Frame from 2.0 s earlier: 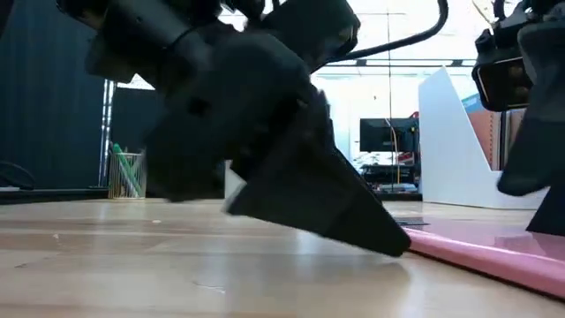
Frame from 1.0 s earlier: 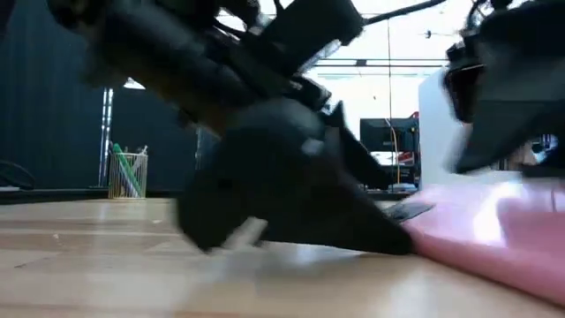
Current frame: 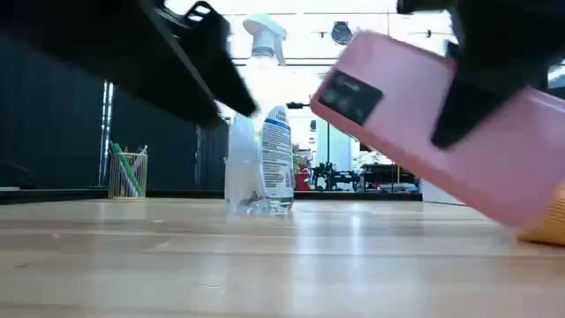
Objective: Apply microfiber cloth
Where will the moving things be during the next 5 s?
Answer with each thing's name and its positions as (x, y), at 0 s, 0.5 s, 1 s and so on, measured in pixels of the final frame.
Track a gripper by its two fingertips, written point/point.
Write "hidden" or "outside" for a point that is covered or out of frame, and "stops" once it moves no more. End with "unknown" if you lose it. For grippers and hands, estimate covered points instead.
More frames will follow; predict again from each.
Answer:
pink smartphone: (448, 129) (353, 168) (332, 189) (332, 220) (332, 226) (334, 226) (342, 226) (346, 227) (352, 227) stops
orange microfiber cloth: (554, 215) (554, 215) (554, 215) (554, 215) (555, 215) (557, 216) (561, 221) (364, 193) (399, 212) (419, 211) (439, 210)
left gripper: (215, 122)/(252, 111) (134, 83)/(153, 88) (91, 80)/(158, 107) (93, 85)/(157, 109) (173, 132)/(183, 129) (241, 210)/(252, 199) (252, 220)/(260, 214) (256, 222)/(264, 215) stops
right gripper: (440, 144)/(448, 132) (366, 188)/(370, 175) (369, 189)/(369, 179) (432, 167)/(407, 173) (540, 78)/(502, 89) outside outside (323, 168)/(314, 161) (365, 208)/(358, 198) (383, 205)/(375, 194) (400, 202)/(392, 191)

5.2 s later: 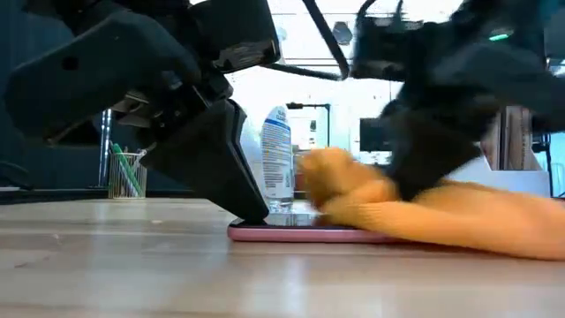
orange microfiber cloth: (446, 210) (495, 202) (511, 208) (477, 170) (375, 193) (407, 181) (468, 151) (444, 209) (429, 179) (355, 189) (473, 204)
right gripper: (406, 201)/(397, 190) (490, 172)/(478, 163) (523, 190)/(508, 179) (471, 137)/(459, 127) (350, 176)/(341, 166) (396, 158)/(385, 148) (469, 113)/(455, 102) (420, 194)/(410, 183) (398, 151)/(387, 142) (327, 180)/(318, 170) (475, 196)/(467, 186)

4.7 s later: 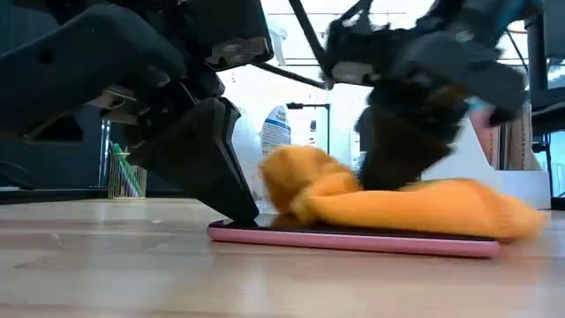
pink smartphone: (349, 235) (351, 238) (335, 237) stops
orange microfiber cloth: (397, 201) (539, 207) (546, 201) (547, 203) (547, 203) (528, 197) stops
left gripper: (248, 221)/(257, 213) (248, 220)/(257, 212) (230, 147)/(240, 140) (208, 87)/(216, 83) (192, 77)/(200, 72) (189, 96)/(197, 91) (193, 139)/(202, 134) (195, 121)/(203, 117) (179, 86)/(185, 80) (168, 74)/(173, 67) (161, 77)/(166, 71)
right gripper: (373, 199)/(364, 189) (563, 194)/(556, 184) outside outside outside (563, 168)/(556, 159) outside (416, 151)/(395, 92) (415, 95)/(413, 74) (423, 71)/(429, 66) (438, 70)/(442, 64)

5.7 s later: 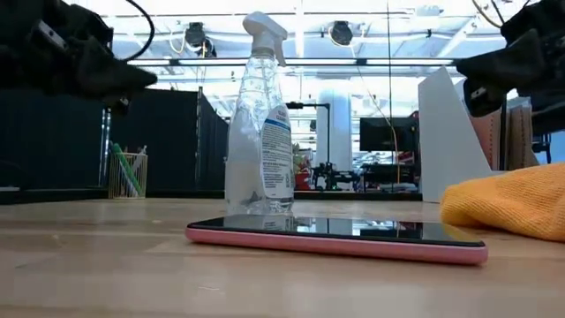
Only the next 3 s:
left gripper: (151, 82)/(156, 77) (131, 68)/(136, 62) stops
right gripper: (457, 67)/(462, 62) (472, 60)/(476, 54) stops

